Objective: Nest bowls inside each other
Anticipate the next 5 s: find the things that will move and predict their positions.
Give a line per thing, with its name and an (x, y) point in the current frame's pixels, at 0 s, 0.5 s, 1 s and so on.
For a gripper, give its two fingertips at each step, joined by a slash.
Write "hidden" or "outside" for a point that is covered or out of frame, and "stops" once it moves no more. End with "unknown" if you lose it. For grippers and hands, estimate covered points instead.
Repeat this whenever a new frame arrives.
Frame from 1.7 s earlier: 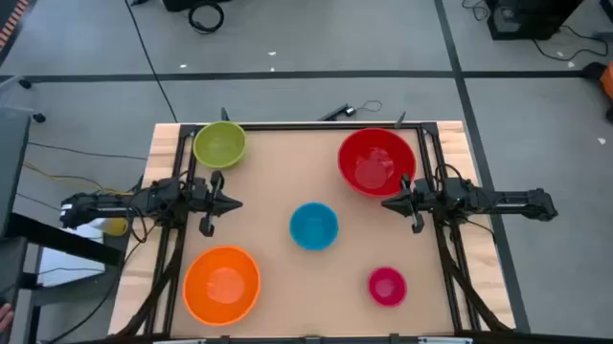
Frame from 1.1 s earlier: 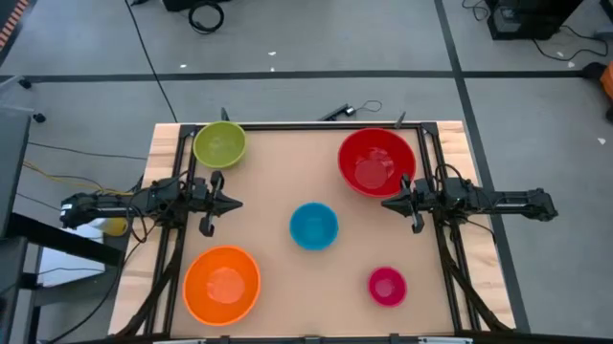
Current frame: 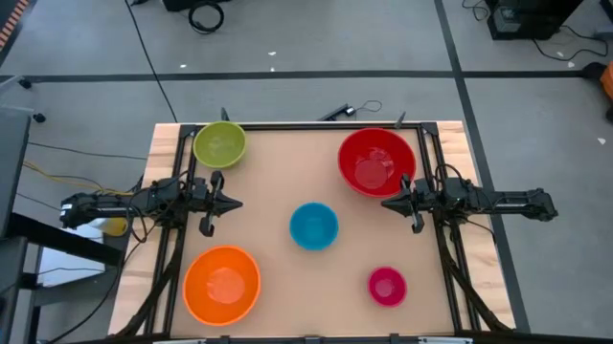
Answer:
orange bowl: (221, 285) (221, 285) (221, 285) (221, 285) (221, 285) (221, 285) (221, 285) (221, 285) (221, 285) (223, 284) (243, 275)
robot's left gripper: (242, 205)/(242, 205) (242, 205)/(242, 205) (242, 205)/(242, 205) (235, 187)/(235, 187) (230, 173)/(230, 173) (248, 179)/(248, 181) (252, 158)/(257, 165) (238, 192)/(240, 198) (225, 235)/(223, 243) (226, 244)/(226, 253) (240, 242)/(240, 242)
robot's right gripper: (382, 205)/(381, 204) (382, 205)/(381, 204) (382, 205)/(381, 204) (384, 184)/(384, 183) (391, 166)/(391, 166) (377, 173)/(377, 173) (334, 176)/(339, 169) (299, 173)/(304, 168) (289, 198)/(294, 192) stops

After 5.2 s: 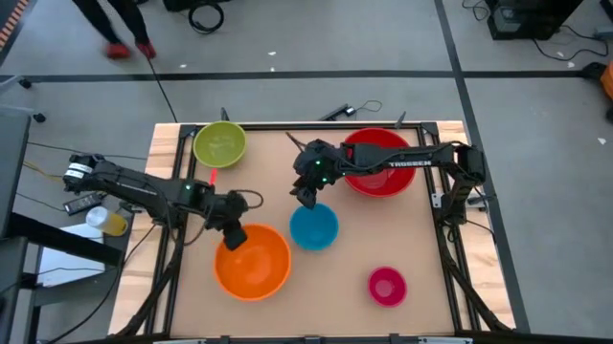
orange bowl: (252, 262) (265, 226) (279, 204) (315, 165) (358, 158) (367, 163) stops
green bowl: (219, 144) (219, 144) (219, 144) (219, 144) (219, 144) (219, 144) (227, 142) (246, 135) (265, 128) (279, 130) (290, 139)
robot's left gripper: (243, 231)/(244, 231) (251, 192)/(251, 193) (265, 173)/(266, 174) (265, 162)/(269, 167) (254, 155)/(260, 162) (246, 156)/(253, 163) (234, 160)/(240, 167) (242, 160)/(244, 163) (263, 159)/(263, 159) (282, 155)/(282, 156) (284, 161)/(284, 162)
robot's right gripper: (289, 195)/(292, 188) (282, 184)/(286, 169) (291, 179)/(296, 167) (317, 150)/(318, 149) (381, 138)/(382, 138) (378, 148)/(386, 145) (375, 126)/(386, 124) (370, 132)/(379, 131) (354, 133)/(361, 132) (324, 132)/(331, 130) (309, 138)/(318, 135)

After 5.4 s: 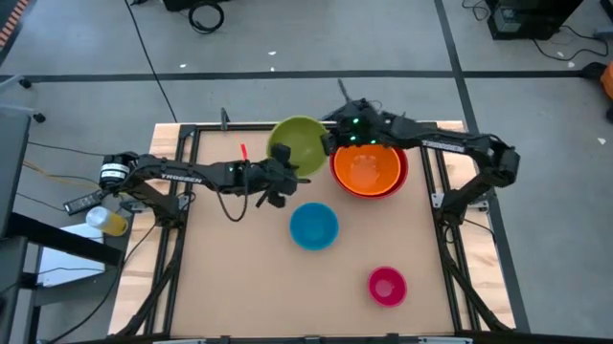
green bowl: (299, 146) (315, 136) (319, 139) (336, 147) (352, 154) (369, 162) stops
blue bowl: (314, 226) (314, 226) (314, 226) (314, 226) (314, 226) (314, 226) (314, 226) (303, 226) (305, 162) (305, 155) (305, 147)
robot's left gripper: (297, 164)/(296, 170) (317, 141)/(323, 162) (317, 126)/(328, 147) (303, 139)/(311, 155) (307, 182)/(312, 196) (302, 199)/(308, 213) (301, 219)/(304, 227) (301, 210)/(301, 210) (294, 144)/(294, 144) (293, 137)/(293, 137) (288, 129)/(289, 130)
robot's right gripper: (324, 134)/(325, 134) (334, 124)/(335, 124) (338, 127)/(339, 127) (387, 128)/(388, 128) (382, 160)/(385, 160) (375, 141)/(383, 140) (368, 141)/(375, 139) (361, 139)/(368, 137) (334, 143)/(339, 134) (321, 150)/(327, 140) (323, 143)/(329, 133)

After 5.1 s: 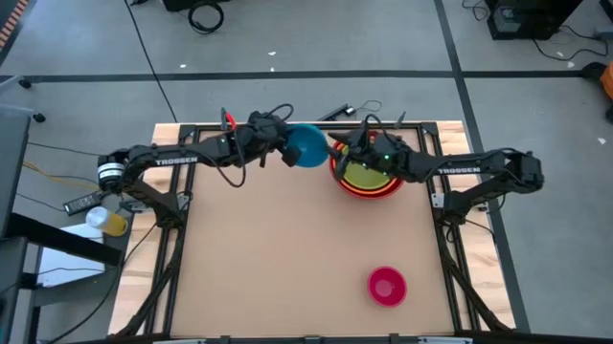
blue bowl: (306, 145) (312, 143) (335, 144) (345, 151) (356, 158) (366, 165) stops
small pink bowl: (387, 287) (387, 287) (387, 287) (387, 287) (387, 287) (387, 287) (387, 287) (387, 287) (378, 247) (368, 206) (359, 166)
robot's left gripper: (291, 128)/(291, 129) (297, 132)/(299, 133) (299, 139)/(307, 149) (299, 142)/(307, 153) (299, 142)/(308, 153) (305, 155)/(313, 164) (311, 164)/(319, 171) (318, 175)/(325, 183) (317, 173)/(324, 182) (296, 146)/(302, 156) (295, 148)/(300, 158)
robot's right gripper: (321, 145)/(327, 135) (325, 139)/(327, 137) (348, 137)/(349, 137) (378, 153)/(379, 153) (375, 155)/(385, 153) (364, 204)/(369, 197) (396, 246)/(400, 236) (394, 272)/(397, 260) (386, 279)/(387, 272) (361, 217)/(362, 217) (368, 164)/(371, 163)

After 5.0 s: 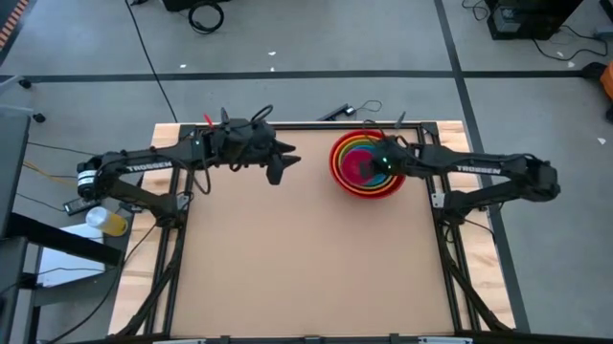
robot's left gripper: (295, 148)/(300, 158) (290, 145)/(295, 157) (264, 142)/(264, 147) (257, 180)/(257, 180) (239, 193)/(239, 193) (234, 196)/(234, 196) stops
robot's right gripper: (368, 164)/(371, 163) (374, 161)/(382, 161) (365, 180)/(365, 177) (383, 195)/(383, 194) (405, 187)/(405, 187) (391, 198)/(391, 198) (387, 195)/(387, 195) (390, 205)/(390, 205) (386, 204)/(385, 203) stops

